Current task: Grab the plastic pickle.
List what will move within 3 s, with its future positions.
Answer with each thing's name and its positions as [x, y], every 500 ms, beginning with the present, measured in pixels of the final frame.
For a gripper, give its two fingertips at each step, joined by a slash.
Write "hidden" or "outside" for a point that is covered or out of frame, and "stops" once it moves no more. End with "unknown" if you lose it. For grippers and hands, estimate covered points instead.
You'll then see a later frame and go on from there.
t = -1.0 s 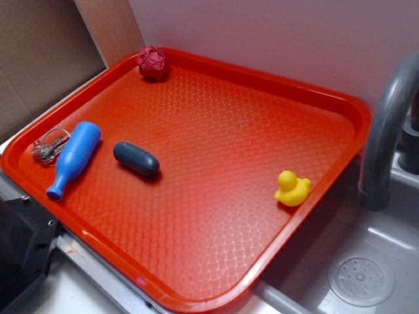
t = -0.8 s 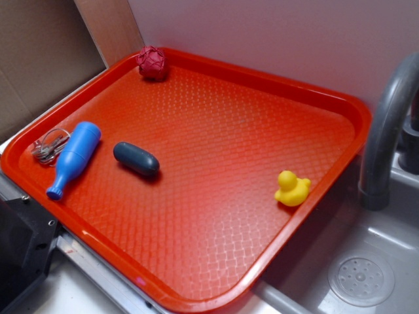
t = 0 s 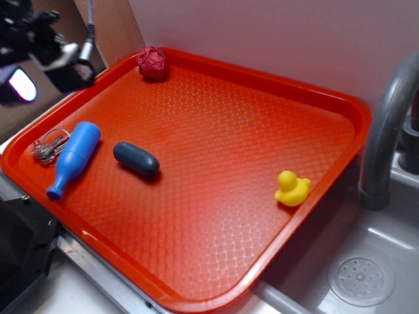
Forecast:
dark green plastic pickle: [136, 159] [136, 159] [136, 162] [143, 152] [104, 92] [69, 18] hidden
robot's right gripper: [34, 88]/[80, 75] [91, 145]/[140, 123] [126, 172]/[168, 147] [140, 172]/[168, 153] [103, 120]/[138, 107] outside outside

